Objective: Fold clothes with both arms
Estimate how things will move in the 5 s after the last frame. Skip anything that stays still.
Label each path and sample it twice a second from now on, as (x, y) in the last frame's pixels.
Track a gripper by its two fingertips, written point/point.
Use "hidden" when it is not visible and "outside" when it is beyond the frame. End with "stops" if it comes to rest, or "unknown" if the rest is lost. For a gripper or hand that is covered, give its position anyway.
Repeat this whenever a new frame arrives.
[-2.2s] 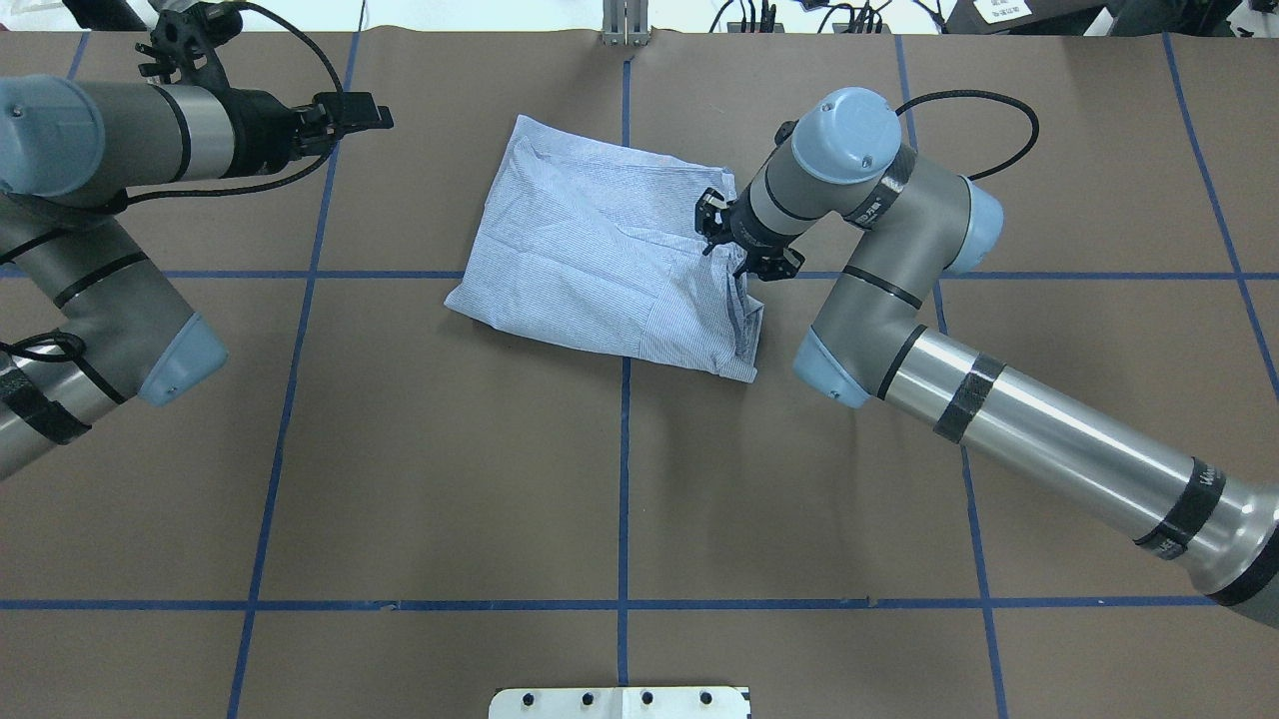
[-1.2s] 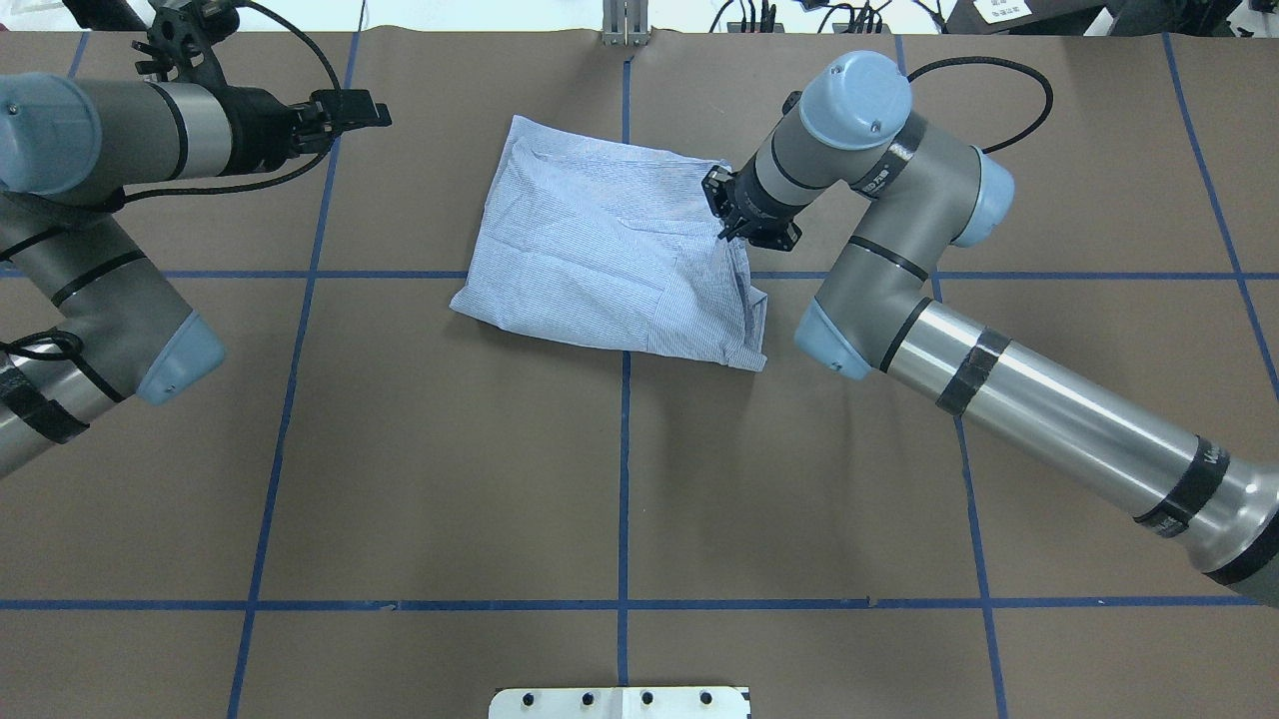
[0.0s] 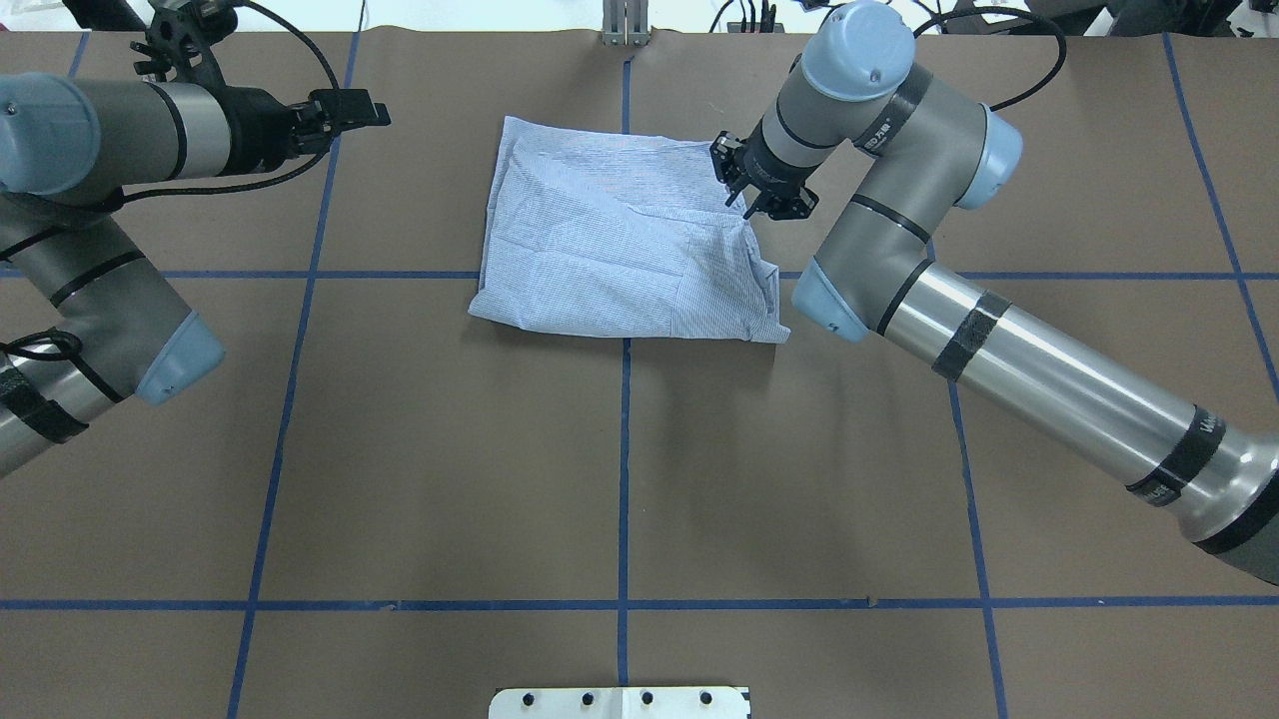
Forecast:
light blue folded shirt: (620, 236) (620, 236) (620, 236) (620, 236) (620, 236) (620, 236) (620, 236) (621, 234) (626, 226) (632, 217) (633, 213)
robot's right gripper: (735, 205)/(742, 210) (723, 204)/(750, 223) (725, 218)/(750, 234) (728, 221)/(751, 236) (729, 219)/(747, 231) (728, 219)/(738, 225) (732, 220)/(733, 220) (730, 177)/(731, 178) (729, 133)/(730, 134) (719, 108)/(720, 109) (715, 99)/(716, 100)

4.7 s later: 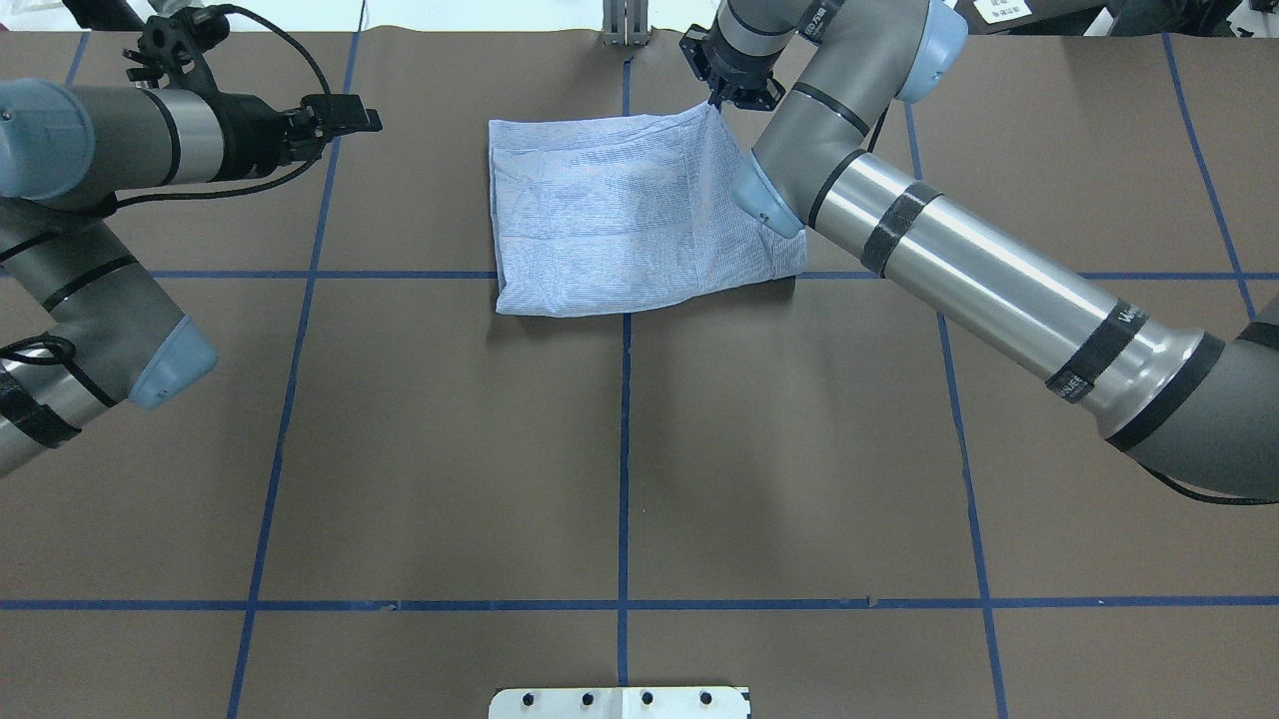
light blue folded shirt: (633, 214) (633, 212) (633, 212) (633, 212) (633, 212) (633, 212) (633, 212) (632, 215) (625, 232) (622, 247) (619, 256)
robot's left gripper: (322, 147)/(378, 121) (367, 188)/(417, 151) (444, 285)/(489, 244) (490, 316)/(529, 282) (501, 312)/(533, 285) (512, 303)/(523, 294) (522, 296)/(524, 294) (536, 306)/(539, 303) (560, 342)/(563, 340) (570, 354)/(572, 352) (566, 358)/(580, 348)
robot's right gripper: (716, 103)/(717, 103) (715, 99)/(716, 100) (714, 100)/(714, 100) (711, 101)/(711, 101) (709, 101)/(710, 101) (710, 102)/(711, 103) (711, 104)/(711, 105) (704, 104)/(704, 104) (692, 104)/(693, 105) (660, 121)/(661, 122) (648, 122)/(649, 123)

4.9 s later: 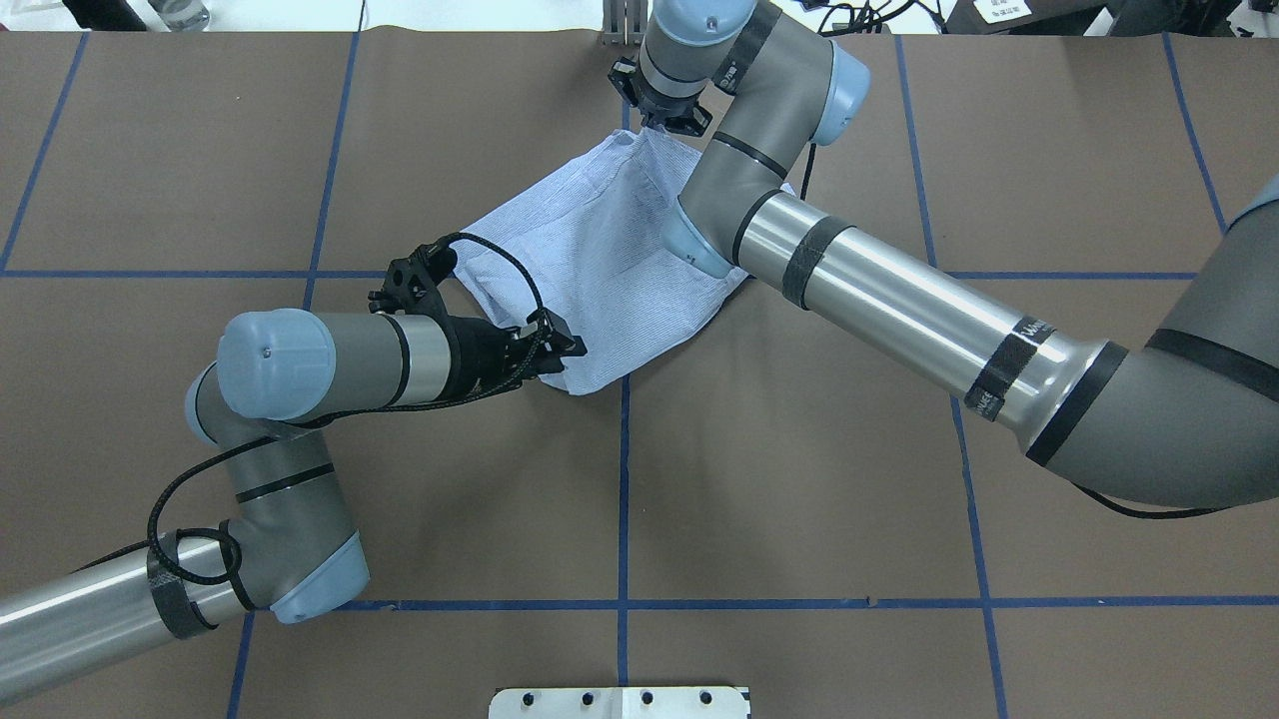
robot's left gripper: (569, 357)/(578, 350) (516, 381)/(566, 341) (470, 384)/(524, 351) (364, 352)/(429, 344) (193, 283)/(259, 302) (24, 259)/(88, 298) outside outside outside outside outside
robot's right gripper: (649, 123)/(650, 124) (617, 96)/(649, 117) (611, 59)/(673, 102) (733, 109)/(798, 148) (912, 189)/(991, 208) (1119, 245)/(1206, 246) (1266, 300)/outside outside outside outside outside

